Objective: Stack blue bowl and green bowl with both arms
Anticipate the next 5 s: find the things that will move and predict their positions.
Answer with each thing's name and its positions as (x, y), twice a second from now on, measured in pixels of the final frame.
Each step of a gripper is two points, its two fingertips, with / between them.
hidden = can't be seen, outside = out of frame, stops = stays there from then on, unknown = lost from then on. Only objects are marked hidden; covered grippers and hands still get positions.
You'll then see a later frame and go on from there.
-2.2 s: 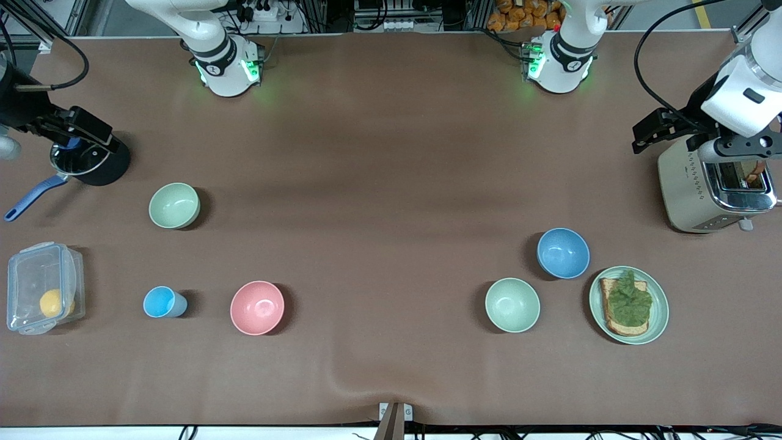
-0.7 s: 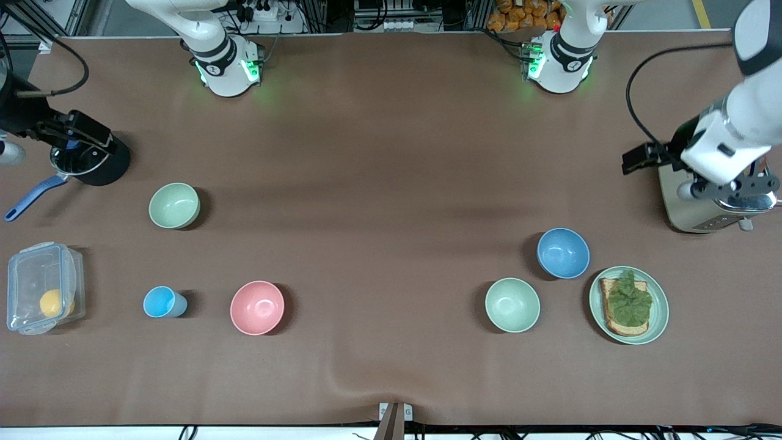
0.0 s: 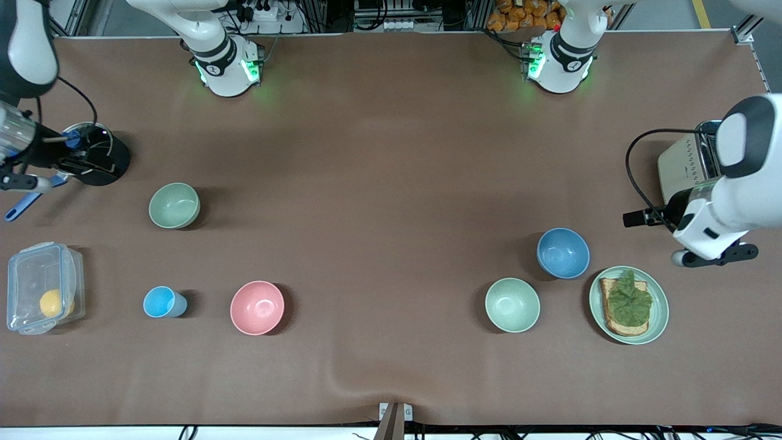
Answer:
green bowl: (175, 205) (175, 205) (175, 205) (175, 205) (175, 205) (178, 205) (198, 206) (249, 203) (301, 201) (349, 197) (382, 192)
blue bowl: (563, 253) (563, 253) (563, 253) (563, 253) (563, 253) (564, 253) (566, 253) (571, 254) (576, 255) (566, 255) (531, 253)
robot's left gripper: (626, 221)/(666, 215) (620, 226)/(659, 222) (612, 236)/(646, 230) (583, 253)/(615, 247) (572, 255)/(603, 250) (571, 254)/(589, 252) (578, 254)/(582, 254) (587, 256)/(590, 256) (605, 252)/(607, 252) (585, 251)/(586, 251) (545, 246)/(546, 246)
robot's right gripper: (82, 172)/(117, 173) (110, 183)/(142, 184) (124, 189)/(154, 189) (135, 198)/(159, 200) (143, 202)/(159, 204) (151, 205)/(153, 205) (172, 203)/(173, 203) (215, 202)/(216, 202) (273, 201)/(274, 202) (330, 184)/(331, 185) (368, 180)/(369, 181)

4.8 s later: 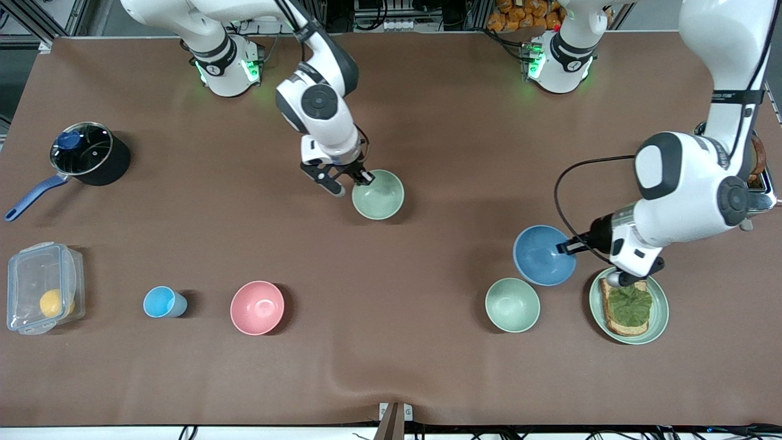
green bowl: (378, 194) (389, 189) (395, 185) (393, 185) (393, 185) (393, 185) (393, 185) hidden hidden hidden (393, 185)
blue bowl: (544, 255) (510, 248) (481, 239) (460, 229) (439, 213) (415, 196) (399, 191) (393, 187) stops
robot's left gripper: (559, 249)/(561, 249) (520, 240)/(522, 240) (500, 234)/(501, 234) (474, 225)/(475, 225) (455, 203)/(457, 202) (431, 188)/(432, 187) (413, 184)/(415, 183) (407, 179)/(409, 178) (408, 179)/(410, 178) (407, 177)/(408, 176) (401, 182)/(415, 174)
robot's right gripper: (358, 182)/(359, 183) (378, 173)/(379, 174) (373, 170)/(384, 178) (357, 179)/(377, 198) (344, 191)/(359, 214) (348, 196)/(359, 221) (355, 194)/(364, 219) stops

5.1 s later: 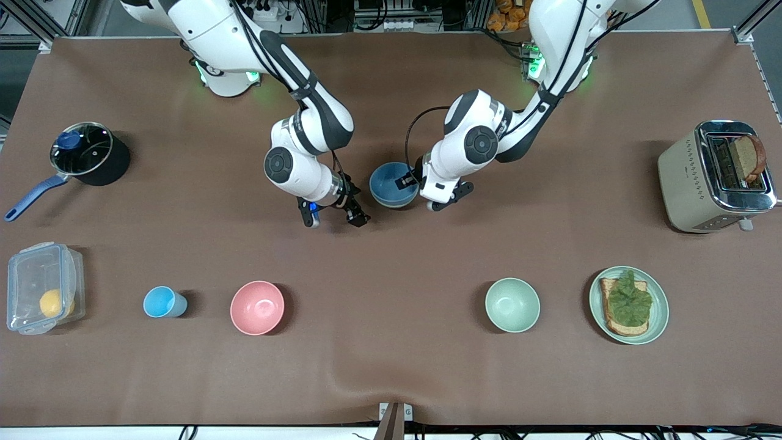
robot's left gripper: (400, 183)/(417, 173) (416, 189)/(444, 173) (462, 218)/(492, 200) (532, 237)/(567, 218) (592, 230)/(631, 217) (619, 191)/(665, 182) (643, 155)/(693, 150) (635, 154)/(686, 150) (641, 153)/(691, 150) (661, 154)/(713, 151) (653, 154)/(703, 153)
robot's right gripper: (358, 193)/(367, 218) (337, 193)/(354, 217) (272, 192)/(295, 215) (204, 182)/(233, 201) (145, 173)/(182, 187) (92, 151)/(136, 163) (54, 131)/(102, 142) (55, 130)/(104, 139) (42, 126)/(93, 136) (52, 147)/(102, 156) (48, 155)/(98, 164)

